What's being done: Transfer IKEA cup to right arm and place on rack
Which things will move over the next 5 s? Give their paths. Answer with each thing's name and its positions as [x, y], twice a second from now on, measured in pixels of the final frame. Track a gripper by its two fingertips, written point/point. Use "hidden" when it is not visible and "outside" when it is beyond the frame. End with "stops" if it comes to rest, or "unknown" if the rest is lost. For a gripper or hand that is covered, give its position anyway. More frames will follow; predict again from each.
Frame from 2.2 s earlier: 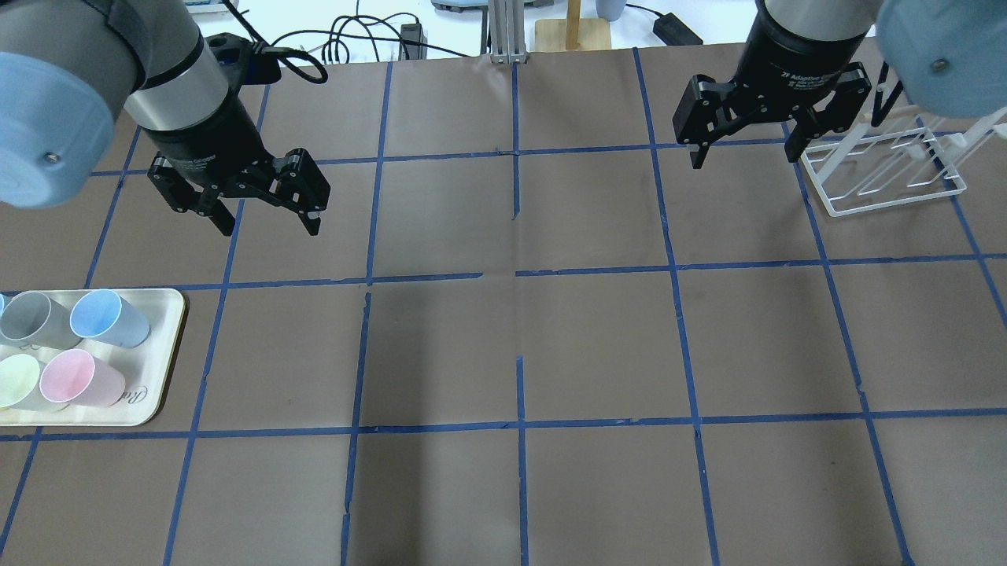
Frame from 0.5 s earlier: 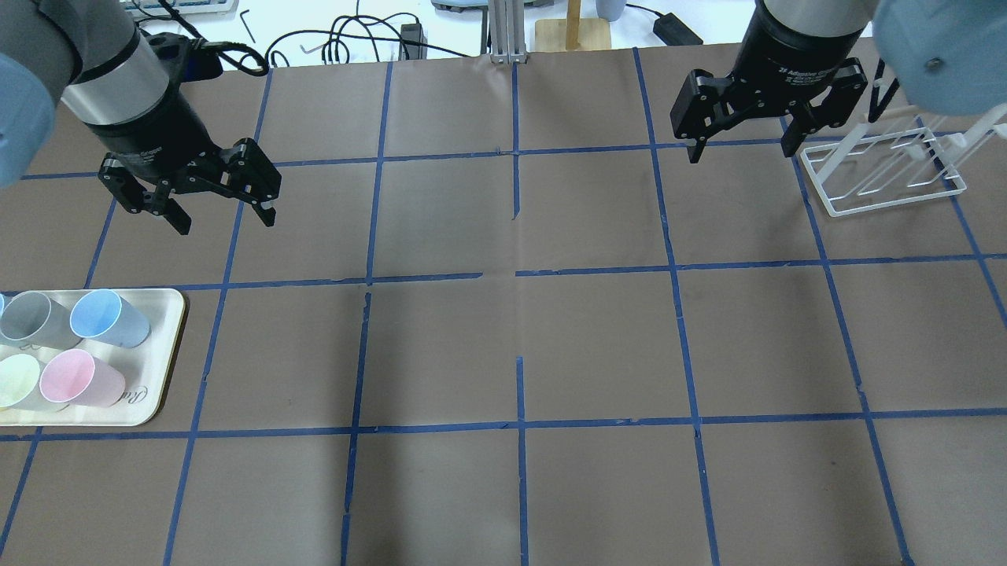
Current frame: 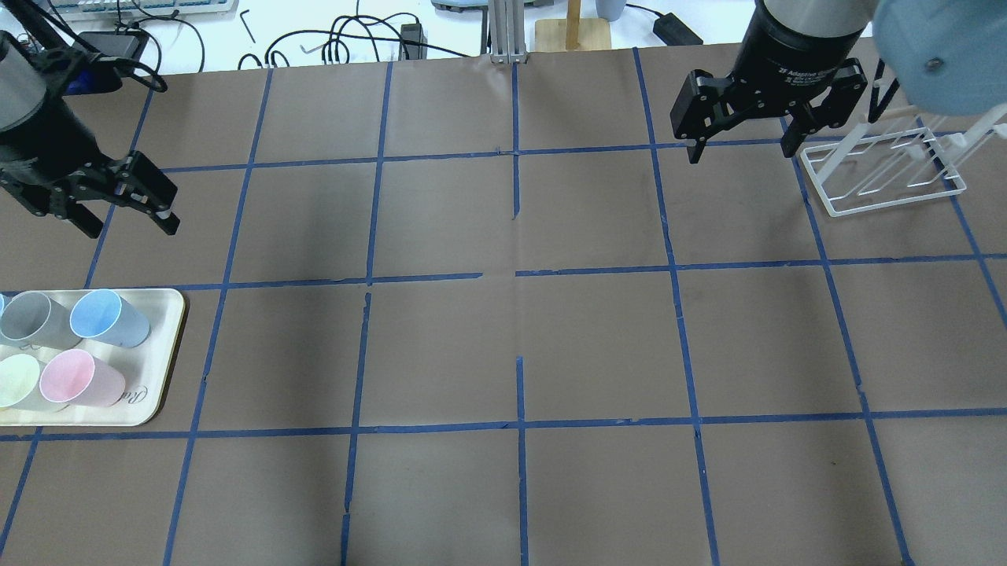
light blue cup: [109, 319] [109, 319] [109, 319] [109, 319] [109, 319] [109, 319] [109, 319] [112, 324] [106, 318] [128, 281] [190, 225]
robot's left gripper: [102, 232]/[173, 229] [46, 258]/[105, 269] [42, 292]/[88, 311] [47, 292]/[89, 312] [55, 297]/[95, 317] [62, 303]/[100, 322] [74, 311]/[108, 328] [91, 320]/[105, 327] [92, 317]/[93, 318] [79, 282]/[81, 283] [160, 230]/[162, 230]
robot's right gripper: [696, 155]/[781, 149] [695, 155]/[780, 150] [695, 156]/[780, 151] [695, 156]/[780, 151] [695, 156]/[780, 151] [695, 158]/[780, 152] [694, 158]/[780, 153] [695, 158]/[780, 153] [694, 158]/[780, 153] [697, 152]/[783, 147] [681, 135]/[761, 127]

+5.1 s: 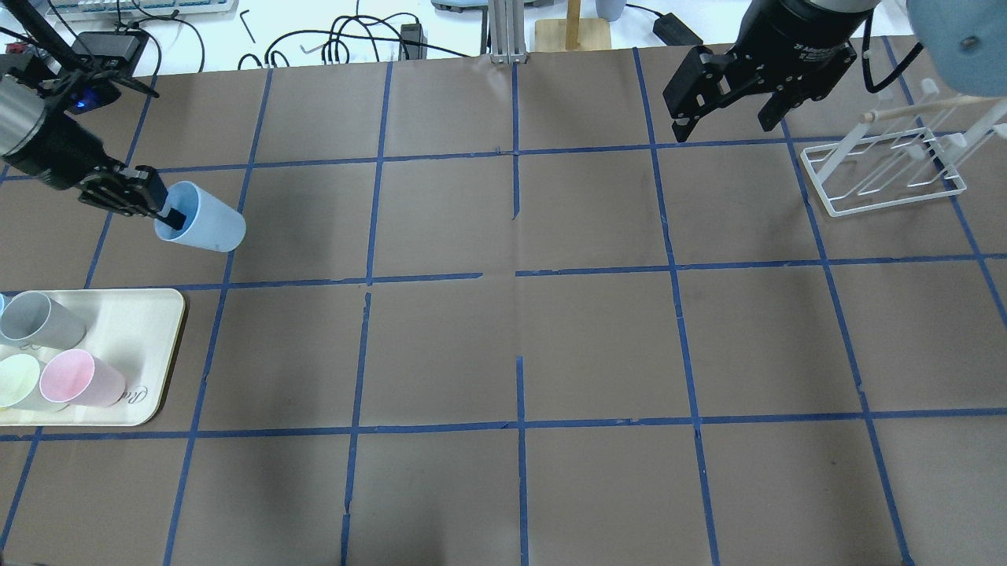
light blue cup: [200, 217] [316, 167] [414, 120] [473, 130] [502, 148] [509, 150] [516, 152] [523, 155] [530, 161] stops
robot's left gripper: [179, 224]/[181, 223] [316, 175]/[317, 174] [406, 145]/[406, 143] [466, 162]/[466, 161] [492, 173]/[492, 171] [510, 179]/[510, 177] [513, 185]/[514, 183] [516, 183]/[516, 181] [526, 191]/[526, 189] stops
robot's right gripper: [681, 134]/[759, 124] [679, 139]/[740, 105] [722, 117]/[760, 74] [696, 93]/[709, 33] [693, 92]/[691, 7] [677, 103]/[671, 13] [683, 158]/[660, 70] [615, 155]/[590, 68] [592, 158]/[569, 75] [582, 166]/[562, 85] [570, 196]/[546, 118]

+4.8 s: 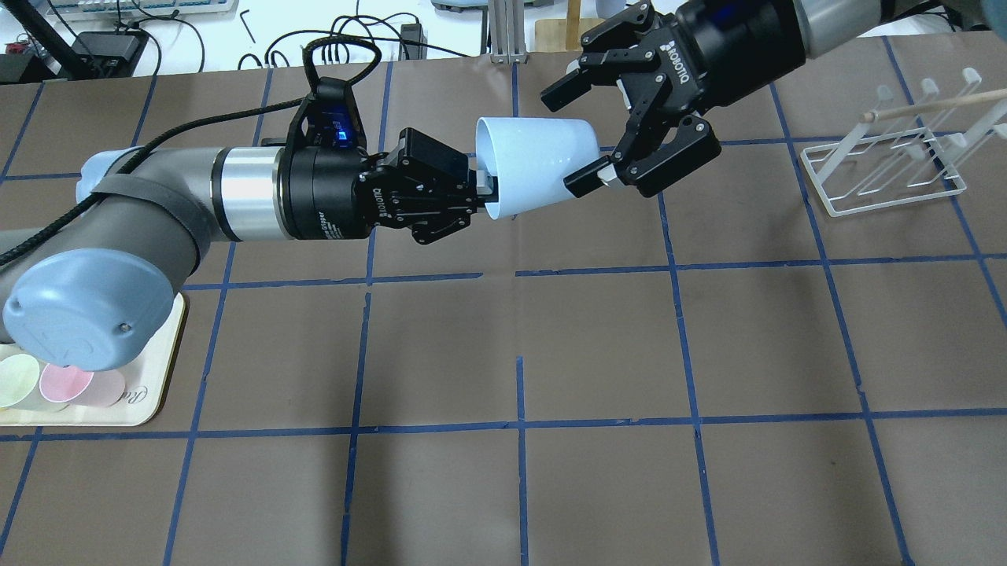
light blue cup: [537, 165] [537, 165] [537, 164] [537, 165] [561, 166] [705, 165] [849, 164] [954, 161] [1000, 153] [981, 147] [935, 162]
robot's left gripper: [527, 193]/[527, 191] [527, 193]/[527, 191] [527, 194]/[527, 192] [525, 204]/[528, 183] [500, 228]/[508, 167] [451, 240]/[469, 179] [326, 239]/[372, 197] [192, 225]/[264, 210] [186, 216]/[263, 217] [200, 218]/[277, 224] [214, 218]/[290, 223]
robot's right gripper: [569, 186]/[547, 107] [569, 203]/[546, 128] [560, 201]/[544, 145] [560, 201]/[544, 145] [567, 204]/[550, 149] [660, 217]/[638, 165] [864, 196]/[836, 147] outside/[981, 125] outside outside [967, 165]/[963, 123]

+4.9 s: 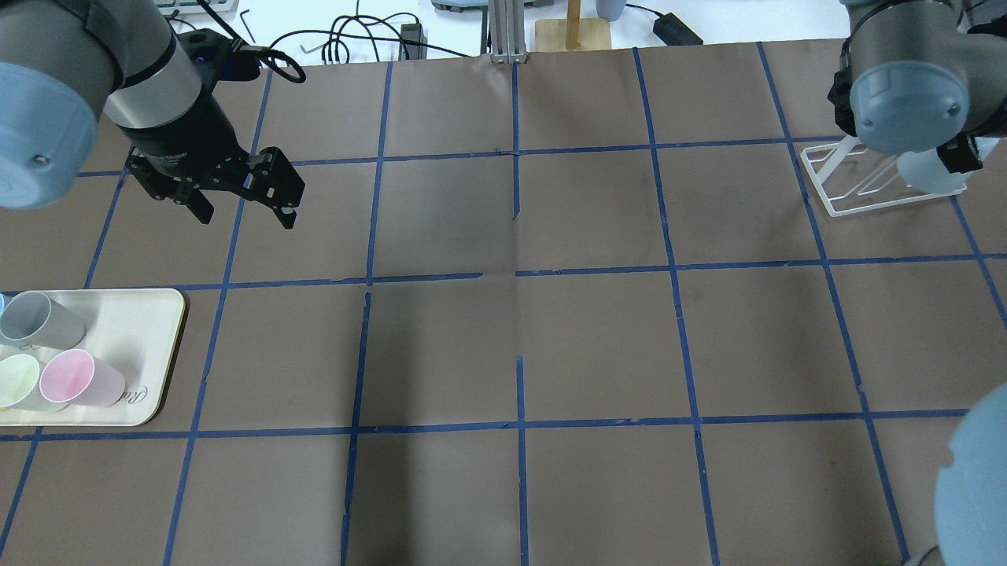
light blue cup: [936, 162] [926, 159] [916, 157] [908, 159] [902, 164] [897, 170] stops
robot's right gripper: [971, 163]/[966, 121] [956, 160]/[953, 118] [947, 155]/[944, 113] [943, 154]/[941, 113] [936, 159]/[934, 117] [917, 165]/[915, 124] [930, 159]/[925, 102] [918, 129]/[921, 66] [837, 157]/[867, 97] [694, 185]/[756, 149] [702, 173]/[782, 163]

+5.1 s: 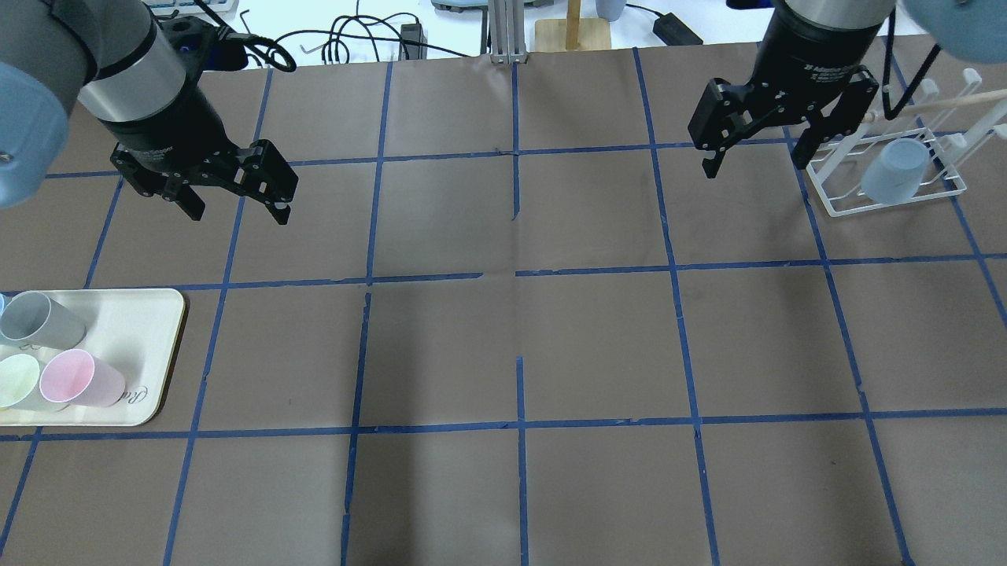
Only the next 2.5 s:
robot's right gripper: [710, 171]/[791, 163] [727, 171]/[810, 166] [718, 175]/[801, 164] [710, 161]/[791, 148] stops

